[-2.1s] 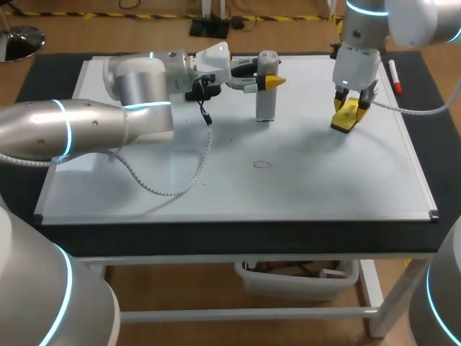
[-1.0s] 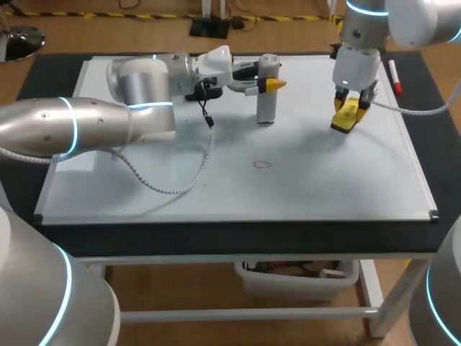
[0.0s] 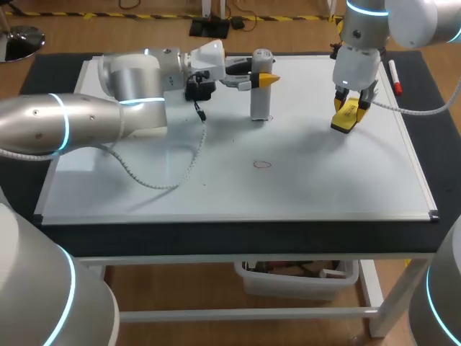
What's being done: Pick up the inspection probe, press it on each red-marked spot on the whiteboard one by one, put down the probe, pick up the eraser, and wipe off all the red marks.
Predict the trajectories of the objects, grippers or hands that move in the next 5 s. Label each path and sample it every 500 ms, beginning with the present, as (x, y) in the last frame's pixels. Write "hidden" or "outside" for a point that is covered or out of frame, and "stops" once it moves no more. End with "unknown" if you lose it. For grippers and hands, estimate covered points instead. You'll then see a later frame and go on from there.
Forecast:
grey cylindrical inspection probe: (261, 85) (227, 79) (190, 81) (165, 86) (157, 89) stops
yellow whiteboard eraser: (347, 115) (347, 115) (347, 115) (345, 115) (326, 113) (288, 111) (265, 111) (264, 113) (262, 115) (269, 115) (285, 110)
robot's left gripper: (271, 68) (237, 60) (198, 63) (169, 67) (164, 70) stops
robot's right gripper: (350, 114) (350, 114) (350, 114) (350, 114) (326, 112) (281, 108) (262, 111) (259, 111) (261, 115) (270, 115) (286, 114)

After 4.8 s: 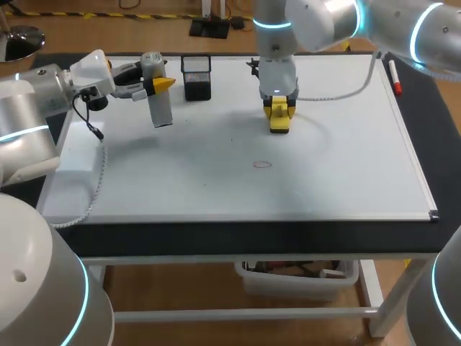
grey cylindrical inspection probe: (157, 89) (157, 89) (157, 89) (157, 89) (157, 89) (157, 89) (156, 100) (148, 127) (171, 149) (203, 145) (236, 142)
yellow whiteboard eraser: (279, 115) (293, 103) (321, 100) (339, 105) (342, 106) stops
robot's left gripper: (164, 70) (164, 70) (164, 70) (164, 70) (164, 70) (164, 70) (167, 79) (156, 109) (180, 132) (218, 130) (253, 128)
robot's right gripper: (281, 115) (293, 104) (324, 97) (343, 105) stops

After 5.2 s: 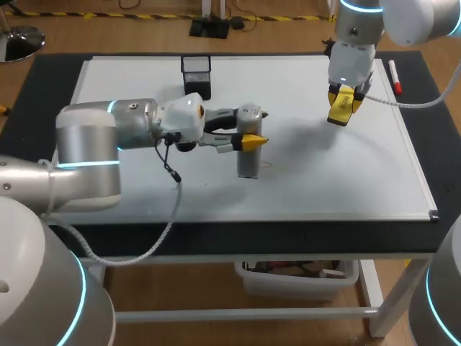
grey cylindrical inspection probe: (249, 141) (259, 136) (263, 132) (263, 133) (264, 133) (248, 120) (200, 111) (159, 110) (143, 107) stops
yellow whiteboard eraser: (342, 106) (342, 106) (342, 106) (342, 106) (342, 106) (342, 106) (342, 106) (342, 106) (342, 106) (327, 108) (288, 129)
robot's left gripper: (262, 125) (271, 120) (275, 116) (274, 118) (275, 118) (264, 102) (211, 92) (163, 89) (148, 87) stops
robot's right gripper: (345, 106) (345, 106) (345, 106) (345, 106) (345, 106) (345, 106) (345, 106) (345, 106) (345, 106) (337, 103) (285, 131)

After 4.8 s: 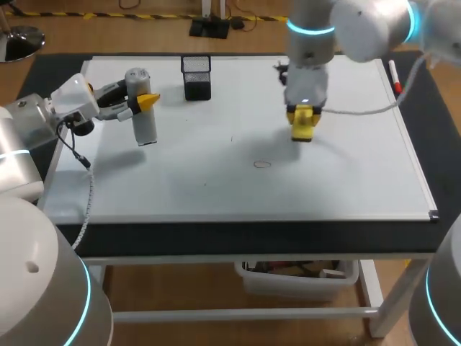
yellow whiteboard eraser: (303, 123) (264, 140) (249, 153) (250, 157) (253, 159) (261, 158) (272, 159) (283, 154) (291, 148) (295, 142) (296, 131)
robot's right gripper: (305, 121) (265, 138) (250, 151) (250, 157) (253, 159) (263, 157) (274, 158) (284, 154) (292, 145) (295, 144) (297, 127)

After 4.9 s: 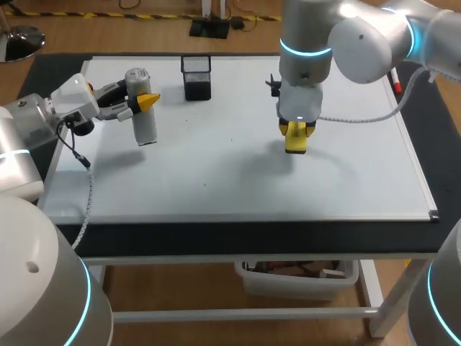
grey cylindrical inspection probe: (141, 107) (141, 107) (141, 107) (141, 107) (141, 107) (141, 107) (141, 107) (141, 107) (141, 107) (147, 86) (165, 59)
yellow whiteboard eraser: (296, 135) (295, 114) (291, 94) (288, 93) (284, 92) stops
robot's left gripper: (147, 86) (147, 86) (147, 86) (147, 86) (147, 86) (147, 86) (147, 86) (147, 86) (147, 86) (148, 72) (172, 35)
robot's right gripper: (297, 133) (296, 112) (291, 93) (286, 89) (283, 90) (285, 86) (309, 71) (329, 54) (339, 48) (342, 43) (342, 42)

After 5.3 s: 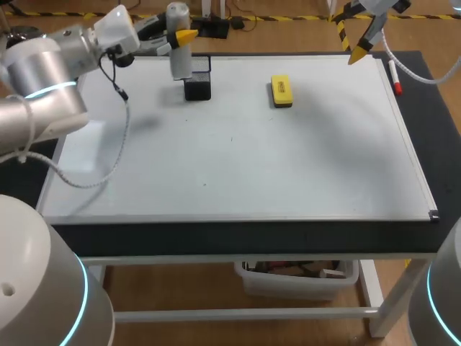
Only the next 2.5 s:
grey cylindrical inspection probe: (180, 41) (192, 31) (196, 33) (197, 41) (197, 50) (197, 58)
robot's left gripper: (187, 21) (199, 11) (201, 14) (202, 21) (204, 32) (203, 39)

